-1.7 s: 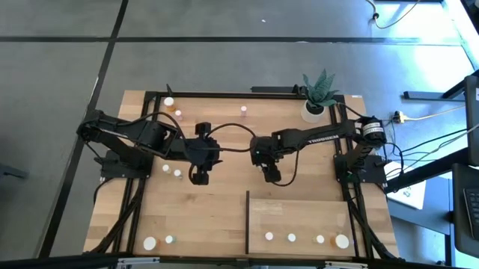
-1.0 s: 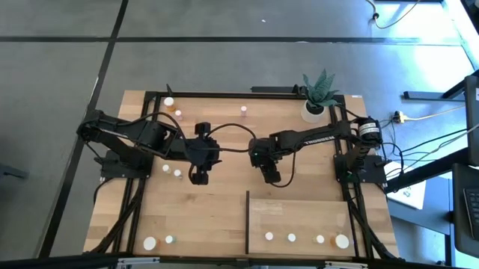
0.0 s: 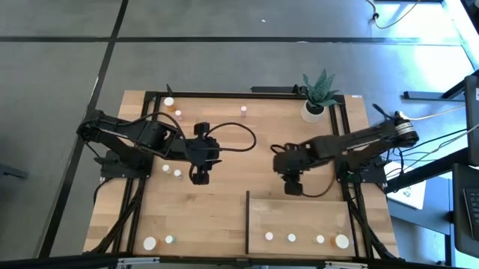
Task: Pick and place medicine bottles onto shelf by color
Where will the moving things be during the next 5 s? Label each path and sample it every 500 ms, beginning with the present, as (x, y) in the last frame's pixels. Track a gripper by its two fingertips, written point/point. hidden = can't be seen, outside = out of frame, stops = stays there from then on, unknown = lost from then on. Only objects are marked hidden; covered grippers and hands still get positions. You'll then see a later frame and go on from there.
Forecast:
robot's left gripper: (221, 152)/(221, 161) (228, 162)/(228, 171) (233, 180)/(232, 189) (234, 181)/(232, 190) (234, 181)/(232, 190) (234, 181)/(232, 190) (234, 181)/(232, 190) (234, 181)/(232, 190) (231, 180)/(230, 189) (219, 180)/(218, 189) (199, 181)/(201, 189)
robot's right gripper: (283, 179)/(283, 173) (305, 202)/(306, 195) (317, 214)/(319, 208) (319, 228)/(321, 223) (317, 228)/(320, 223) (317, 228)/(319, 222) (315, 230)/(319, 221) (317, 229)/(322, 220) (319, 231)/(323, 222) (316, 227)/(318, 218) (309, 230)/(307, 218)

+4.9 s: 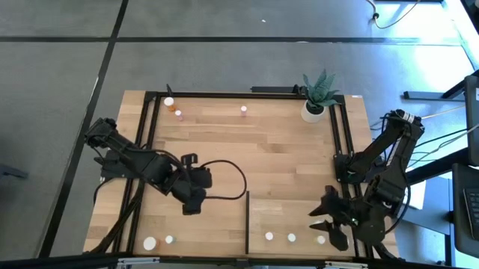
robot's left gripper: (203, 182)/(204, 190) (188, 174)/(191, 182) (187, 174)/(189, 181) (180, 169)/(183, 175) (181, 167)/(185, 172) (177, 165)/(182, 169) (176, 166)/(180, 170) stops
robot's right gripper: (310, 227)/(309, 216) (302, 235)/(298, 222) (299, 219)/(295, 206) (292, 203)/(289, 191) (280, 177)/(280, 165) (278, 171)/(278, 160) stops

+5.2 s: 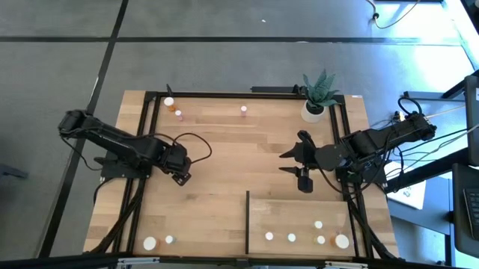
robot's left gripper: (174, 168)/(182, 174) (175, 171)/(182, 179) (176, 172)/(182, 178) (178, 172)/(181, 176) (190, 170)/(193, 173) (213, 146)/(216, 151) (242, 137)/(243, 142) (255, 147)/(256, 152) (258, 151)/(258, 155) (256, 155)/(256, 159) (254, 156)/(254, 160)
robot's right gripper: (279, 169)/(280, 157) (279, 169)/(280, 157) (279, 169)/(280, 157) (279, 169)/(280, 157) (279, 169)/(280, 157) (279, 169)/(279, 158) (292, 161)/(292, 149) (304, 154)/(303, 142) (307, 158)/(306, 147) stops

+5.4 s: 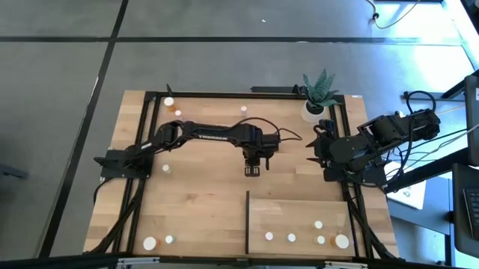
robot's left gripper: (254, 159)/(254, 163) (252, 159)/(252, 164) (254, 160)/(254, 165) (254, 161)/(254, 166) (254, 161)/(254, 166) (254, 161)/(254, 166) (254, 160)/(254, 167) (256, 158)/(256, 165) (259, 154)/(258, 162) (247, 147)/(248, 156) (231, 148)/(232, 158)
robot's right gripper: (307, 159)/(306, 148) (307, 159)/(306, 148) (307, 159)/(306, 148) (307, 159)/(306, 148) (307, 159)/(306, 148) (307, 159)/(306, 148) (307, 159)/(306, 148) (307, 159)/(306, 148) (304, 161)/(304, 149) (300, 170)/(299, 159) (280, 173)/(279, 162)

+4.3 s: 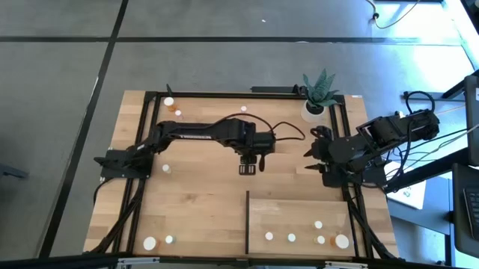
robot's left gripper: (252, 149)/(252, 158) (238, 147)/(239, 157) (222, 151)/(223, 162) (220, 160)/(219, 170) stops
robot's right gripper: (305, 168)/(304, 157) (287, 175)/(285, 164) (272, 172)/(271, 161) (262, 171)/(261, 160) (255, 168)/(255, 156) (254, 164)/(255, 153) (253, 166)/(254, 155) (254, 167)/(254, 157) (253, 165)/(253, 159) (253, 164)/(253, 158) (256, 168)/(256, 162)

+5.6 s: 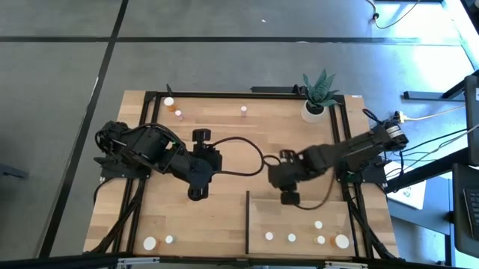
robot's left gripper: (220, 159)/(220, 170) (220, 159)/(220, 170) (220, 159)/(220, 170) (220, 159)/(220, 170) (219, 168)/(217, 178) (219, 168)/(217, 178) (219, 168)/(217, 178) (218, 168)/(217, 178) (215, 171)/(214, 181) (194, 155)/(196, 164) (174, 150)/(180, 156)
robot's right gripper: (280, 186)/(280, 179) (292, 215)/(293, 208) (290, 224)/(291, 217) (288, 226)/(289, 218) (288, 226)/(289, 219) (288, 227)/(289, 218) (284, 227)/(286, 216) (276, 220)/(277, 209) (280, 188)/(282, 176) (287, 164)/(291, 153) (287, 170)/(290, 158)

